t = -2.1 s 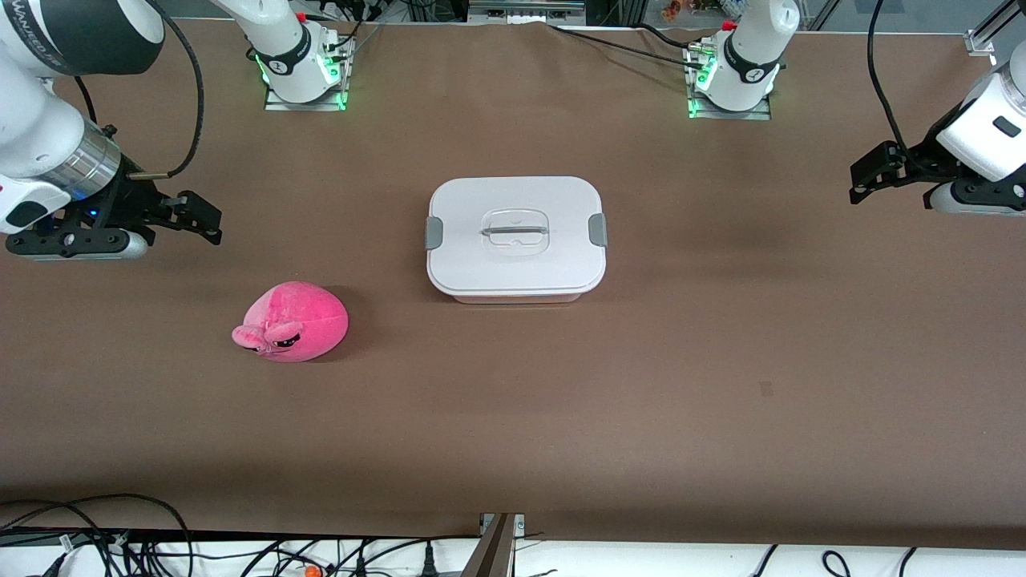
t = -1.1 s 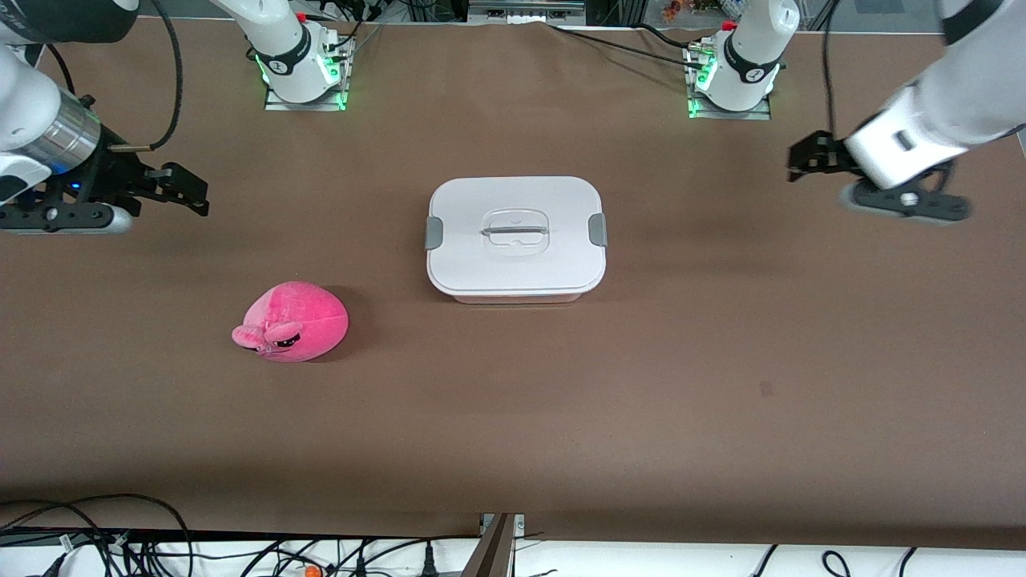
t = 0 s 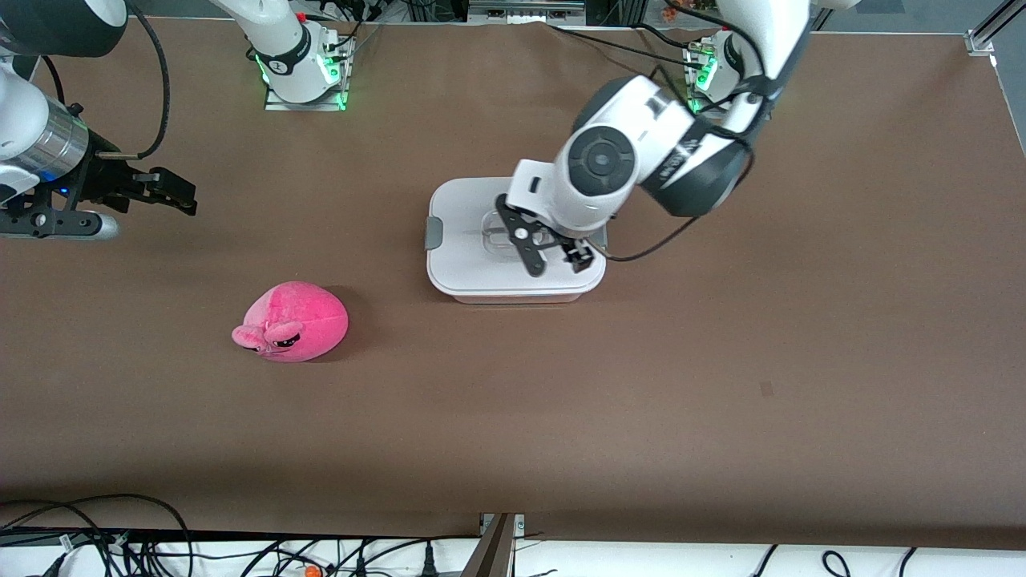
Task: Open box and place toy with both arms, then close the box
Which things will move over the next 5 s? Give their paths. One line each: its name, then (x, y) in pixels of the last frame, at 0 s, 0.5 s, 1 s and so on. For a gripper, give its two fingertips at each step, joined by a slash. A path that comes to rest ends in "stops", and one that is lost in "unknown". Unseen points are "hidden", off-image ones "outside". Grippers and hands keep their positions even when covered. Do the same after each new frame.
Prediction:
white box lid: (516, 236) (516, 236) (515, 236) (551, 231) (657, 216) (755, 204) (786, 212) (800, 215) stops
pink plush toy: (293, 322) (293, 322) (293, 322) (293, 322) (293, 322) (293, 322) (294, 324) (294, 325) (293, 316) (333, 263) (430, 224)
robot's left gripper: (544, 211)/(567, 256) (510, 210)/(525, 251) (517, 228)/(520, 237) (519, 206)/(520, 209) (619, 185)/(621, 189) (785, 198)/(788, 202) (805, 203)/(807, 207) (823, 206)/(825, 211) stops
robot's right gripper: (130, 207)/(192, 210) (160, 213)/(222, 211) (150, 217)/(214, 215) (159, 237)/(222, 234) (195, 259)/(252, 250) (239, 303)/(286, 296) (244, 329)/(285, 322) (269, 329)/(276, 327) (262, 323)/(266, 322) (319, 264)/(322, 260) (437, 209)/(439, 205)

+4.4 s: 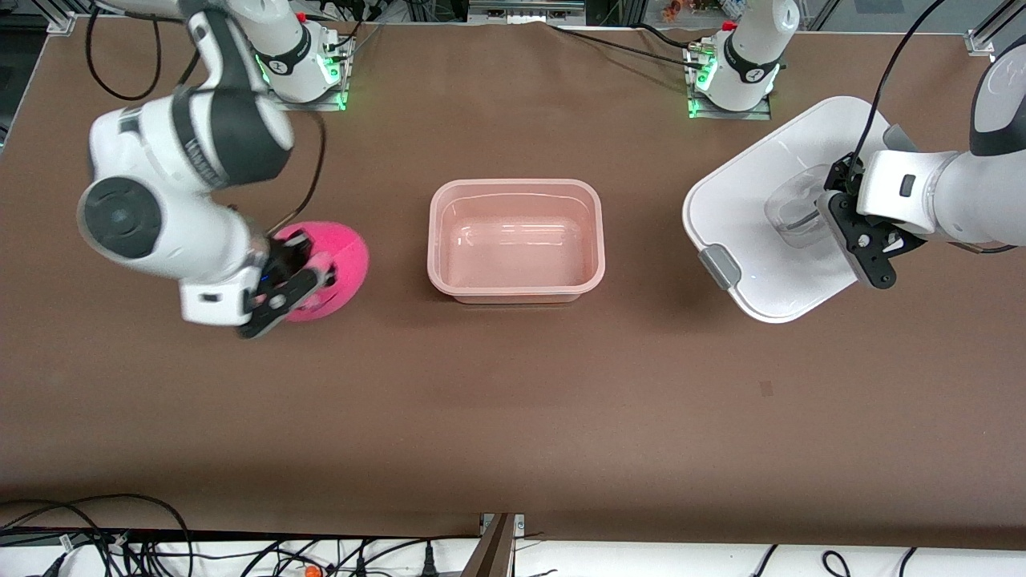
white box lid: (800, 208) (800, 208) (798, 208) (797, 208) (797, 208) (797, 208) (797, 208) (780, 205) (620, 193) (515, 226) (515, 232)
pink plush toy: (314, 271) (411, 231) (468, 218) (481, 221) (492, 243) (504, 248) (516, 251) (531, 250) (531, 250) hidden hidden
robot's left gripper: (823, 201)/(825, 206) (823, 201)/(825, 205) (821, 201)/(823, 205) (819, 200)/(822, 204) (819, 200)/(822, 204) (819, 200)/(821, 204) (819, 200)/(821, 204) (804, 199)/(806, 203) (619, 189)/(619, 193) (520, 220)/(520, 225) (525, 236)/(524, 240)
robot's right gripper: (295, 276)/(299, 273) (416, 220)/(417, 216) (483, 203)/(484, 199) (492, 225)/(493, 222) (502, 246)/(503, 242) (516, 251)/(517, 241) (512, 274)/(527, 239) (364, 307)/(410, 269) (214, 273)/(277, 245) (190, 230)/(254, 215) (132, 172)/(198, 163)

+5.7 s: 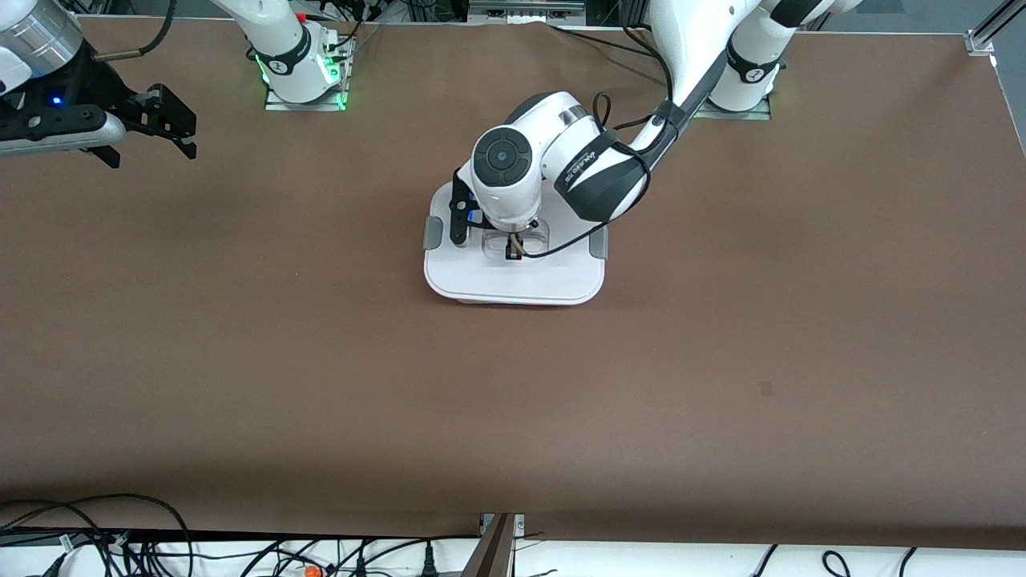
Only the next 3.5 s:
robot's left gripper: (518, 234)/(518, 237) (520, 230)/(520, 233) (520, 226)/(520, 230) (518, 224)/(519, 228) (520, 216)/(522, 231) (572, 170)/(604, 213) (733, 220)/(793, 250) (852, 256)/(922, 270)

